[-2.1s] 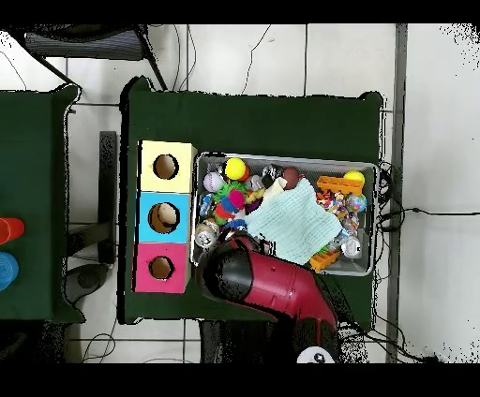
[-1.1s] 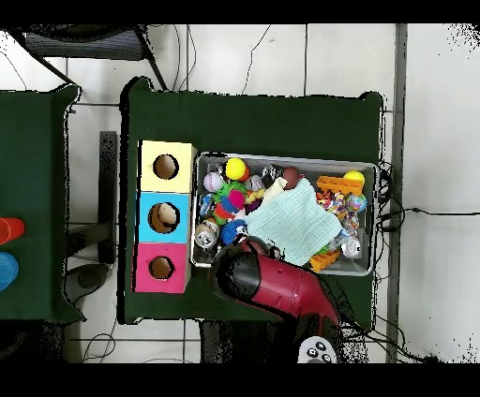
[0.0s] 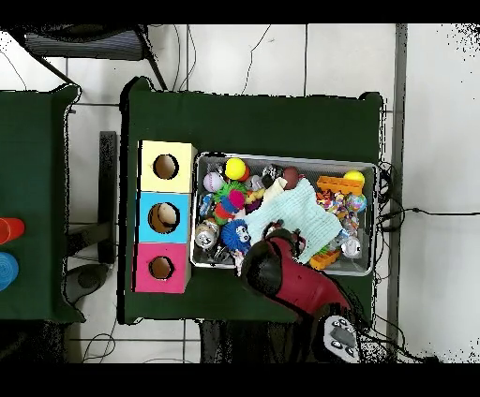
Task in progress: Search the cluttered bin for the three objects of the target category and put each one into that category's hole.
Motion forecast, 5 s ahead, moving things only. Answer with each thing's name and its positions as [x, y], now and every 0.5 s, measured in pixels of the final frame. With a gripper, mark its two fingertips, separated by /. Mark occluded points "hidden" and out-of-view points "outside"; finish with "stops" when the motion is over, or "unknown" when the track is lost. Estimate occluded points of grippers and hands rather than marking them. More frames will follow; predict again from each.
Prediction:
light blue cloth: [294, 222] [294, 222] [293, 222] [281, 221] [259, 230] [238, 237] [238, 235] [230, 243] [228, 255] [244, 255] [253, 252]
gripper: [284, 223]/[297, 229] [282, 219]/[295, 226] [285, 221]/[287, 222] [270, 224]/[270, 224] [245, 242]/[245, 242] [239, 239]/[239, 239] [240, 240]/[240, 240] [227, 252]/[228, 252] [240, 258]/[240, 258] [251, 258]/[251, 258] [273, 248]/[273, 248]

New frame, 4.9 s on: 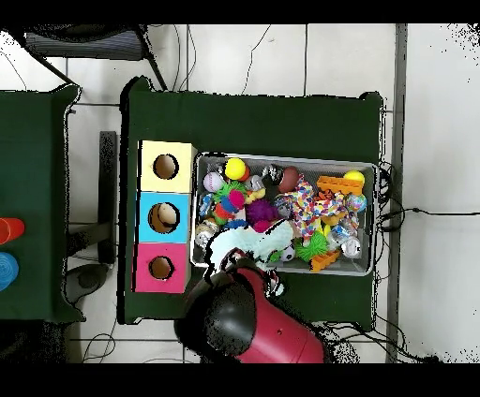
light blue cloth: [251, 253] [277, 240] [299, 244] [303, 246] [314, 246] [329, 238] [321, 234] stops
gripper: [258, 255]/[258, 255] [290, 240]/[291, 240] [311, 244]/[311, 245] [312, 251]/[312, 251] [327, 245]/[327, 245] [342, 236]/[342, 236] [331, 222]/[344, 231] [327, 211]/[341, 219] [335, 194]/[349, 203] [320, 179]/[335, 187] [305, 175]/[318, 183]

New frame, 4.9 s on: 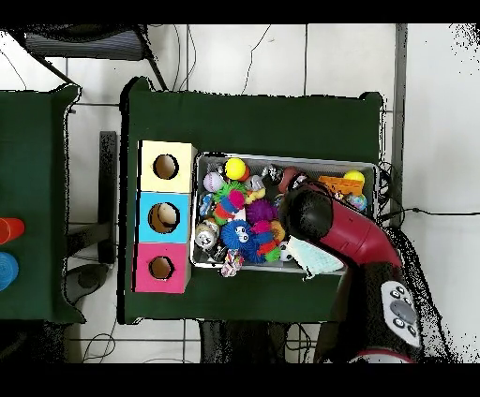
gripper: [306, 176]/[319, 183] [304, 169]/[317, 177] [311, 164]/[323, 171] [310, 165]/[322, 172] [312, 162]/[325, 169] [322, 156]/[335, 164] [324, 162]/[337, 170] [318, 170]/[331, 178] [318, 176]/[331, 183] [317, 186]/[330, 192] [317, 187]/[330, 193]

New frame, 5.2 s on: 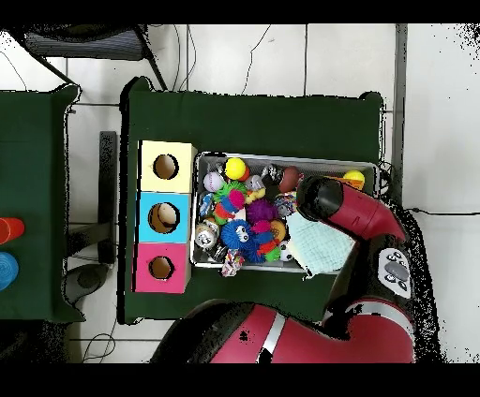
small plush tiger: hidden hidden hidden hidden hidden hidden hidden hidden hidden [227, 208] [197, 230]
gripper: [318, 186]/[331, 193] [318, 191]/[331, 197] [319, 192]/[331, 198] [328, 195]/[328, 195] [327, 194]/[327, 194] [332, 188]/[332, 188] [331, 172]/[331, 172] [310, 162]/[310, 162] [271, 174]/[271, 174] [227, 198]/[227, 198] [201, 224]/[201, 224]

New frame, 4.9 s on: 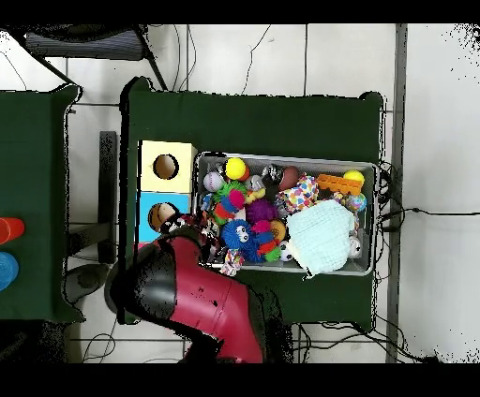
small plush tiger: [199, 227] [186, 240] [191, 253] [189, 263] [175, 271] [168, 268] [164, 268] [160, 270] stops
gripper: [204, 221]/[204, 221] [194, 236]/[194, 236] [203, 250]/[203, 250] [203, 263]/[203, 263] [186, 274]/[186, 274] [179, 270]/[179, 270] [174, 267]/[174, 267] [171, 276]/[175, 281] [186, 275]/[195, 288] [205, 267]/[212, 282] [201, 279]/[208, 294]

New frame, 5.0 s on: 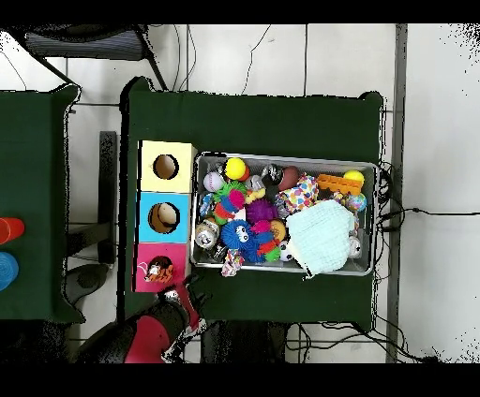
gripper: [201, 279]/[208, 294] [192, 294]/[193, 296] [193, 274]/[193, 274] [180, 272]/[180, 272] [165, 283]/[165, 283] [163, 284]/[163, 284] [163, 280]/[163, 280] [177, 248]/[177, 248] [175, 243]/[175, 243] [177, 256]/[177, 256] [216, 251]/[216, 251]

